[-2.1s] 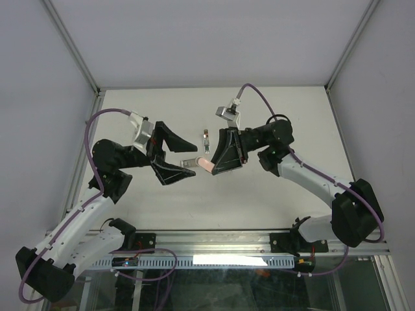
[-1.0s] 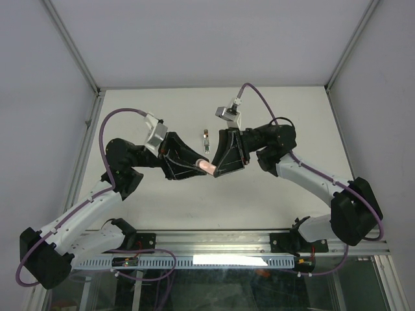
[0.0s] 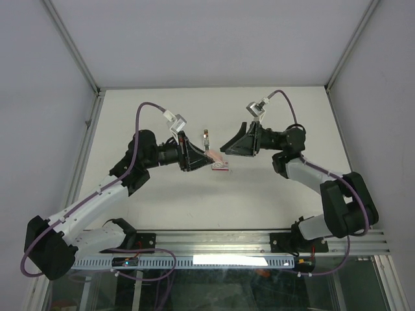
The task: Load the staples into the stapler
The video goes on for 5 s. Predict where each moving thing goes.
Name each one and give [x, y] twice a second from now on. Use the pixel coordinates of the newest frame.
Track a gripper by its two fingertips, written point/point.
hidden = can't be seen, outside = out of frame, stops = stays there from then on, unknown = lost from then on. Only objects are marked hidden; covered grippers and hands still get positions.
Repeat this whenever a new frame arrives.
pink stapler: [213, 157] [217, 162] [217, 164] [217, 164] [219, 163] [225, 155] [224, 160] [223, 166] [223, 165] [223, 163] [223, 160]
robot's left gripper: [211, 156]/[213, 159] [213, 160]/[215, 163] [214, 163]/[216, 166] [214, 164]/[216, 166] [214, 161]/[216, 163] [212, 163]/[212, 163] [210, 155]/[215, 165] [217, 159]/[219, 167] [218, 162]/[219, 165] [216, 159]/[217, 162] [213, 158]/[215, 161]
robot's right gripper: [225, 150]/[220, 148] [220, 156]/[222, 150] [213, 163]/[214, 159] [213, 161]/[213, 159] [218, 157]/[218, 155] [225, 149]/[226, 147] [224, 154]/[224, 152] [221, 162]/[220, 160] [220, 161]/[220, 159] [223, 156]/[222, 153] [229, 154]/[229, 152]

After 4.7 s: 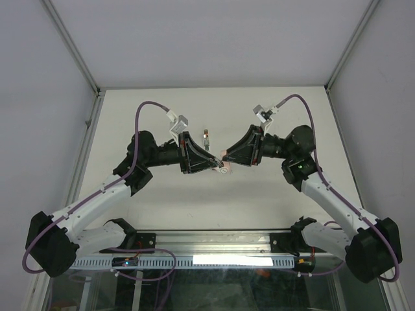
pink stapler: [223, 163] [222, 157] [219, 156] [213, 152] [215, 150] [215, 151] [217, 149] [222, 144] [221, 142] [217, 143] [216, 143]
robot's left gripper: [215, 159]/[216, 162] [209, 154]/[210, 157] [203, 153]/[205, 155] [198, 151]/[201, 154] [203, 149]/[207, 152] [204, 150]/[208, 153] [200, 150]/[214, 162] [184, 138]/[200, 145] [172, 128]/[186, 133] [165, 127]/[181, 133] [164, 129]/[180, 134]
robot's right gripper: [223, 155]/[223, 153] [232, 153]/[232, 151] [236, 149]/[239, 144] [230, 137]/[238, 140] [220, 146]/[231, 153] [219, 143]/[223, 146] [222, 142]/[223, 143] [227, 129]/[229, 128] [220, 130]/[222, 128] [216, 132]/[217, 131] [215, 133]/[216, 131]

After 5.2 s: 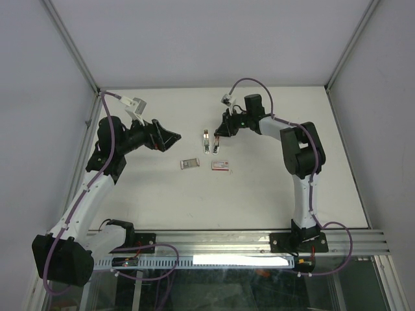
robot's left gripper: [164, 129]/[180, 135] [164, 129]/[179, 134] [164, 138]/[179, 138] [178, 154]/[192, 150] [181, 155]/[195, 150] [187, 157]/[201, 155] [190, 165]/[205, 163] [183, 154]/[198, 150] [166, 129]/[182, 125] [162, 131]/[179, 128] [162, 131]/[179, 128]
robot's right gripper: [215, 134]/[216, 132] [217, 134]/[223, 128] [235, 120]/[243, 116] [246, 124]/[256, 123] [250, 136]/[260, 136] [245, 140]/[255, 140] [235, 147]/[245, 146] [216, 159]/[220, 157] [194, 168]/[196, 165] [194, 173]/[196, 170] [194, 174]/[196, 171]

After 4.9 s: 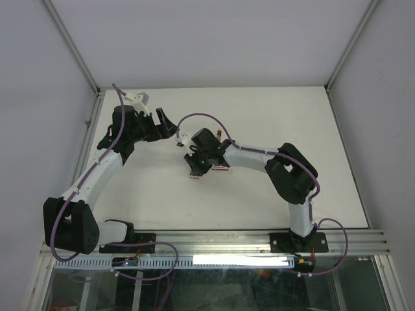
robot's left gripper: [162, 131]/[179, 128] [161, 131]/[178, 128] [160, 131]/[177, 128] [160, 132]/[177, 129] [163, 134]/[178, 129] [165, 134]/[180, 129] [160, 131]/[176, 125] [159, 131]/[175, 125] [159, 132]/[175, 126] [159, 132]/[175, 127] [150, 132]/[166, 125]

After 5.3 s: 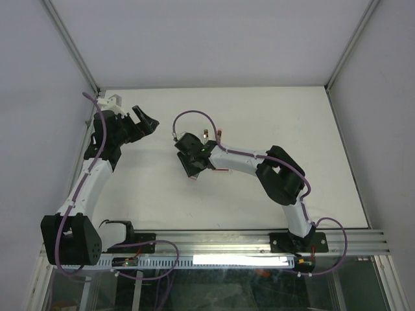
robot's right gripper: [189, 173]/[194, 170] [191, 171]/[194, 170] [192, 172]/[195, 171] [193, 172]/[197, 170] [192, 174]/[195, 172] [189, 177]/[191, 176] [191, 171]/[192, 171] [227, 178]/[228, 177] [237, 180]/[237, 180] [238, 182]/[240, 181] [236, 185]/[240, 182]

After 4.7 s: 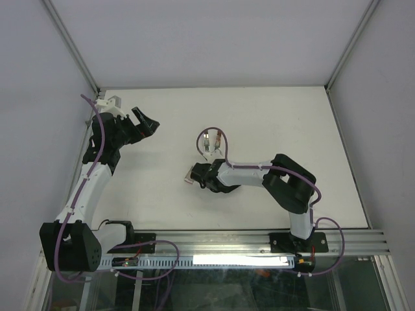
silver staple strip: hidden hidden [233, 185] [233, 185] [233, 185] [233, 185] [233, 185] hidden hidden [267, 171] [265, 171]
robot's right gripper: [238, 184]/[241, 181] [234, 185]/[237, 183] [228, 178]/[233, 177] [231, 180]/[236, 180] [231, 180]/[236, 181] [232, 182]/[235, 182] [238, 180]/[239, 180] [258, 166]/[258, 166] [265, 165]/[266, 165] [266, 168]/[267, 167] [259, 169]/[265, 167]

